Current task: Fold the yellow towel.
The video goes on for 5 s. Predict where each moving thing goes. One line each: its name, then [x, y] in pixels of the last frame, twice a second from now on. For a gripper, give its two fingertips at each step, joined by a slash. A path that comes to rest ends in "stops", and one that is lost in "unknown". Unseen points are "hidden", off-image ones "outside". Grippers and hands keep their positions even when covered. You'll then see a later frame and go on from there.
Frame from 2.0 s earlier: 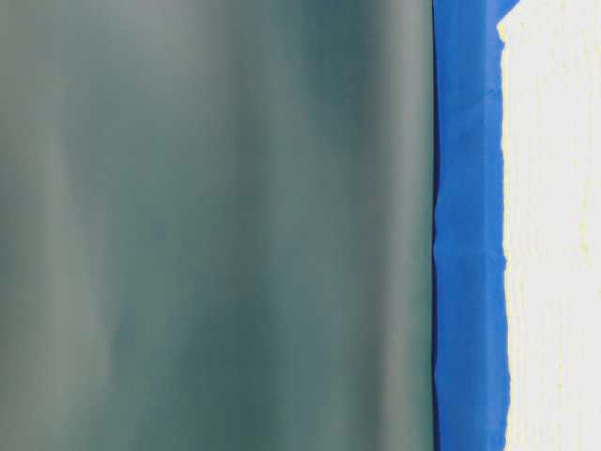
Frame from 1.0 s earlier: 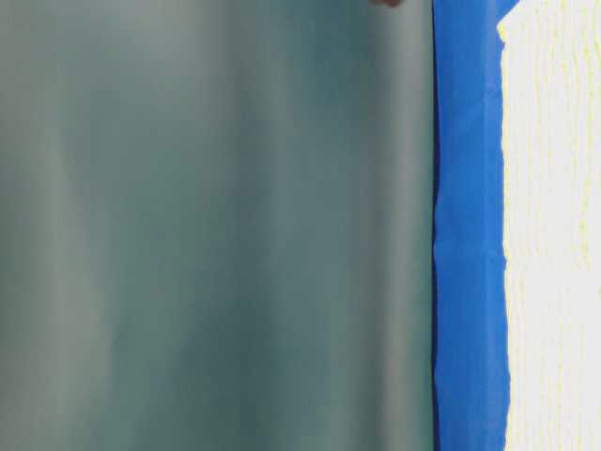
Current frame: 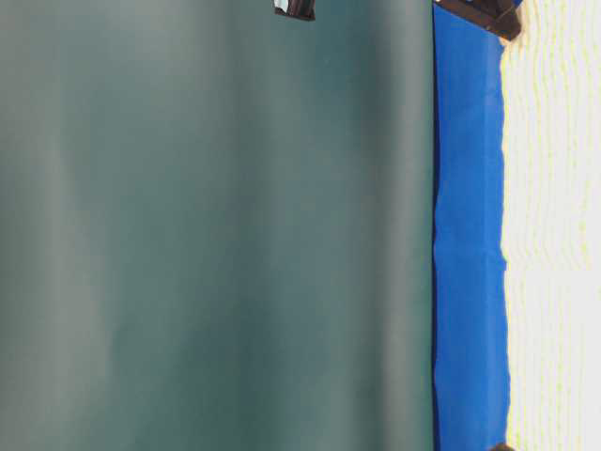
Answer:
yellow checked towel: [556, 225] [550, 225] [545, 224] [532, 228] [541, 224] [582, 217] [586, 219] stops
left gripper: [511, 449]/[502, 444] [501, 448]/[493, 444] [490, 448]/[483, 443] [453, 443]/[444, 438] outside outside outside outside outside outside outside
right gripper: [512, 39]/[519, 31] [495, 41]/[503, 33] [479, 43]/[486, 35] [454, 41]/[462, 34] [488, 13]/[497, 6] outside outside outside outside outside outside

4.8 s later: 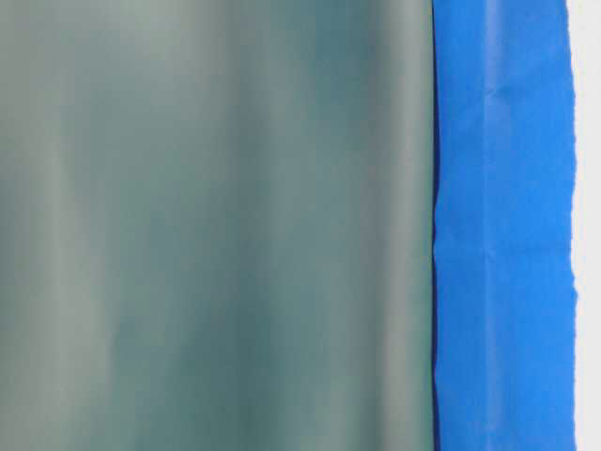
yellow checked towel: [587, 220] [584, 225] [570, 229] [540, 232] [511, 235] [491, 218] [485, 171] [480, 124] [503, 148] [529, 208] [535, 225]
left gripper: outside outside outside outside outside [426, 300]/[416, 290] [436, 182]/[425, 172] [446, 64]/[434, 54] [505, 94]/[489, 85] [557, 215]/[538, 204] [593, 260]/[587, 248]
right gripper: outside outside outside outside outside [344, 111]/[350, 105] [334, 143]/[340, 137] [324, 175]/[330, 169] [341, 196]/[346, 190] [365, 236]/[371, 231] [389, 255]/[396, 249]

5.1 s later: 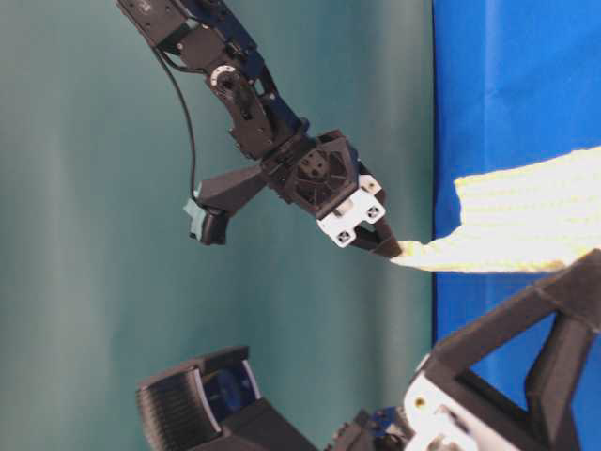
yellow checked towel: [535, 225] [536, 246] [537, 258] [537, 258] [537, 258] [537, 258] [537, 258] [536, 258] [528, 257] [525, 257] [535, 256]
left gripper: [599, 263]/[598, 252] [567, 368]/[553, 346] [466, 415]/[448, 392] [377, 379]/[364, 367] [400, 344]/[389, 337] [433, 314]/[425, 310] [471, 302]/[464, 298] [475, 306]/[469, 302] [453, 309]/[446, 304] [440, 313]/[432, 308] [471, 329]/[462, 322]
right gripper: [394, 256]/[401, 251] [387, 249]/[395, 244] [370, 212]/[379, 207] [364, 173]/[374, 168] [385, 180]/[394, 175] [424, 191]/[432, 186] [468, 201]/[475, 195] [468, 199]/[475, 193] [446, 199]/[454, 193] [433, 203]/[441, 197] [449, 201]/[458, 193]

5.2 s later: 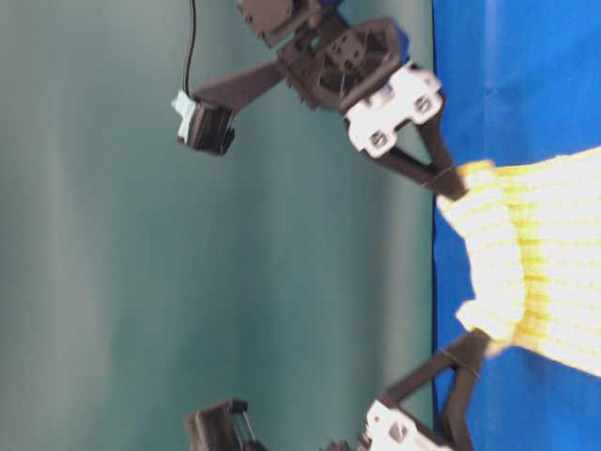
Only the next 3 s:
yellow checked towel: [540, 256] [562, 255] [567, 259] stops
left gripper: [488, 337]/[479, 331] [575, 396]/[559, 383] [599, 423]/[596, 412] [599, 438]/[599, 416] [599, 437]/[599, 404] outside outside
right gripper: [456, 199]/[466, 191] [518, 180]/[532, 168] [574, 170]/[588, 158] [598, 168]/[599, 152] [563, 143]/[577, 114] [438, 91]/[477, 60] outside

